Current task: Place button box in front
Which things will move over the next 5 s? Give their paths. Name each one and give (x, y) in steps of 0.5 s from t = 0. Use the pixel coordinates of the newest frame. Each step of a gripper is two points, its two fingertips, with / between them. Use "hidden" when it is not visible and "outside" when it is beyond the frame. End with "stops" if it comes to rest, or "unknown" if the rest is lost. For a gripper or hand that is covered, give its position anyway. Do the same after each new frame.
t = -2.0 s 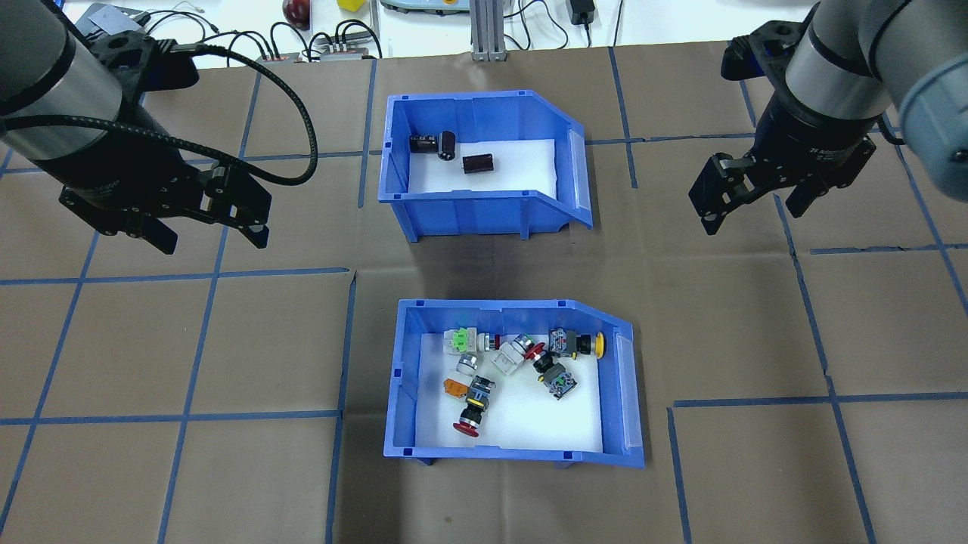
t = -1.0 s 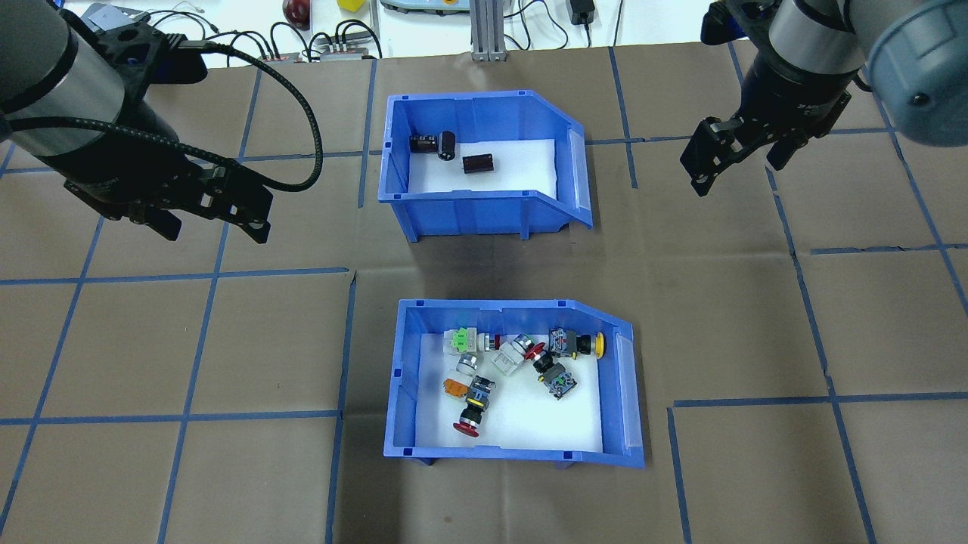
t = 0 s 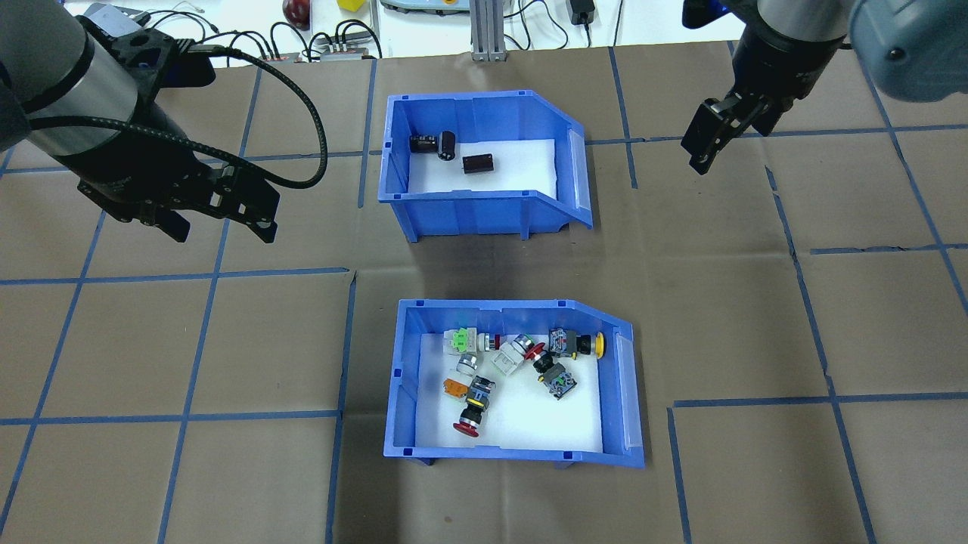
blue bin of push buttons: (513, 381) (513, 381) (513, 381) (513, 381) (513, 381) (513, 381) (513, 381) (513, 381) (512, 380) (488, 352) (455, 296)
blue bin of black capacitors: (484, 165) (484, 165) (484, 165) (484, 165) (484, 165) (484, 165) (484, 165) (484, 165) (490, 147) (568, 99) (694, 85)
robot's left gripper: (188, 233)/(269, 235) (205, 219)/(281, 222) (236, 301)/(307, 273) (314, 382)/(359, 319) (399, 451)/(417, 375) (448, 500)/(453, 422) (474, 497)/(479, 424) (486, 479)/(487, 456) (490, 457)/(490, 457) (455, 418)/(455, 418) (417, 358)/(417, 358)
robot's right gripper: (698, 165)/(757, 130) (679, 155)/(727, 114) (619, 142)/(651, 95) (535, 133)/(558, 84) (487, 167)/(498, 118) (452, 202)/(458, 154) (451, 221)/(455, 186) (459, 211)/(460, 208) (469, 186)/(469, 183) (552, 135)/(552, 132) (701, 120)/(700, 117)

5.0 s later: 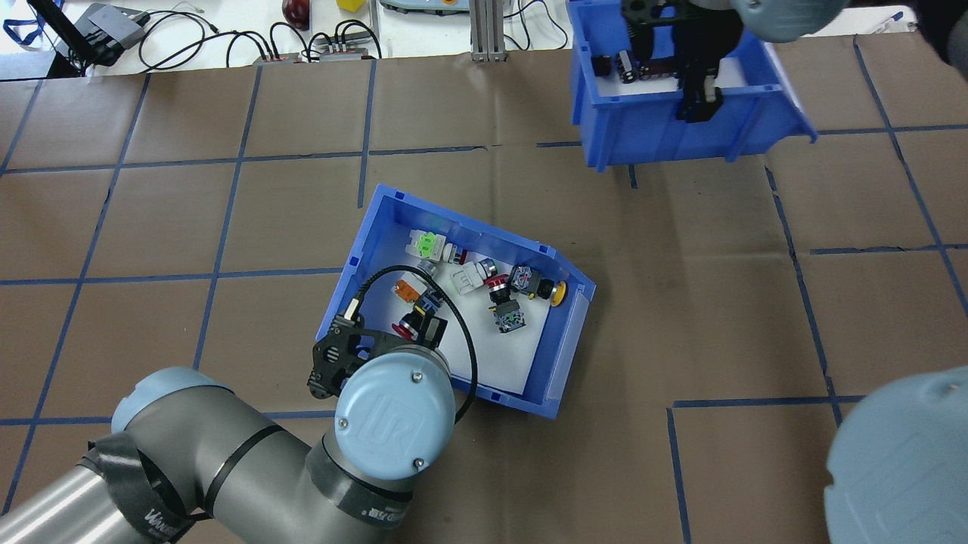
blue bin of push buttons: (455, 301) (457, 245) (482, 197) (493, 156) (487, 134) (490, 133) (494, 140) (504, 147) (510, 164) (503, 168) (502, 168)
blue bin of black capacitors: (685, 82) (791, 118) (832, 149) (854, 169) (871, 175) (869, 195) (857, 216) (837, 222) (817, 229) (808, 241) (773, 275)
robot's left gripper: (419, 363)/(419, 363) (416, 304)/(416, 304) (445, 259)/(445, 259) (456, 208)/(456, 208) (452, 180)/(452, 180) (464, 178)/(464, 178) (470, 185)/(470, 185) (481, 191)/(481, 191) (491, 223)/(490, 176) (472, 203)/(471, 150) (422, 178)/(436, 121)
robot's right gripper: (689, 119)/(688, 116) (813, 155)/(811, 152) (861, 201)/(859, 198) (885, 214)/(883, 211) (908, 221)/(906, 217) (900, 246)/(897, 242) (883, 275)/(881, 271) (856, 278)/(854, 274) (828, 287)/(826, 283) (820, 299)/(818, 295) (779, 336)/(777, 332)

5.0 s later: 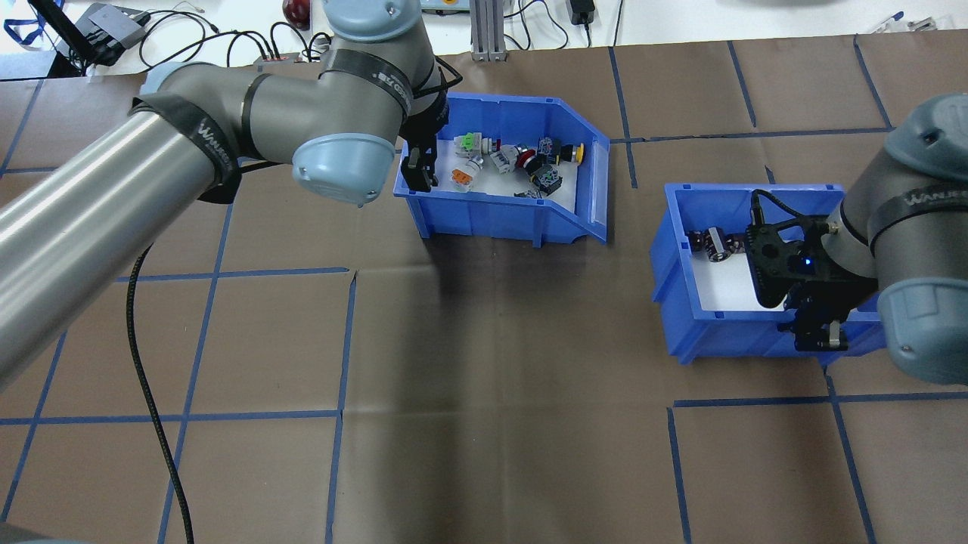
blue bin of black capacitors: (776, 272) (741, 305) (694, 320) (625, 333) (580, 348) (557, 361) (547, 363) stops
robot's left gripper: (429, 180)/(440, 123) (347, 146)/(402, 106) (326, 154)/(398, 149) (277, 181)/(352, 184) (232, 205)/(311, 203) (218, 209)/(295, 205) (219, 209)/(295, 206) (218, 202)/(294, 199) (204, 191)/(280, 192) (191, 190)/(270, 193) (208, 210)/(284, 211)
robot's right gripper: (782, 334)/(781, 329) (736, 371)/(735, 366) (682, 391)/(682, 385) (608, 403)/(609, 397) (554, 421)/(554, 415) (537, 434)/(537, 427) (531, 462)/(527, 391) (543, 429)/(543, 355) (614, 372)/(630, 295) (701, 307)/(744, 242) (720, 249)/(798, 224)

